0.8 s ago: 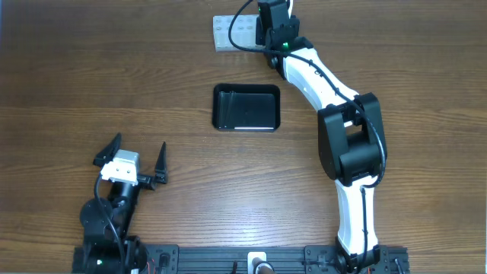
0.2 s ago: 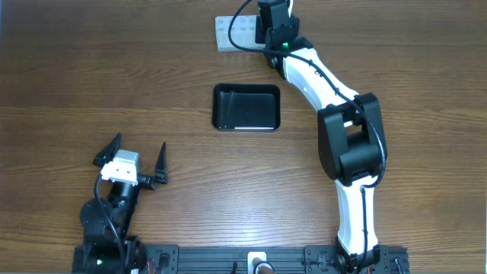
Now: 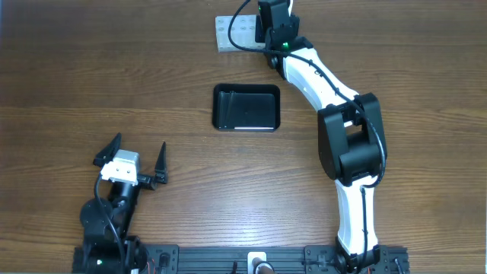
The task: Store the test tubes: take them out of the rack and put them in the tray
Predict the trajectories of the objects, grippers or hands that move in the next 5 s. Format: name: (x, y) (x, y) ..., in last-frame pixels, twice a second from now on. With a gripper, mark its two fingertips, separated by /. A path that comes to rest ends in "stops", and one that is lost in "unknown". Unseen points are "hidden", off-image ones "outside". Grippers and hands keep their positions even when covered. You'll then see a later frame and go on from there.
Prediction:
clear test tube: hidden hidden (252, 78) (249, 93) (248, 106) stops
robot's right gripper: (274, 18)/(277, 18) (274, 0)/(277, 0) (257, 38)/(260, 38) (245, 85)/(247, 85) (244, 94)/(247, 93) (240, 96)/(252, 94) (250, 44)/(276, 37) (320, 46)/(367, 41) (355, 97)/(403, 100) (356, 120)/(402, 126) (353, 133)/(396, 139)

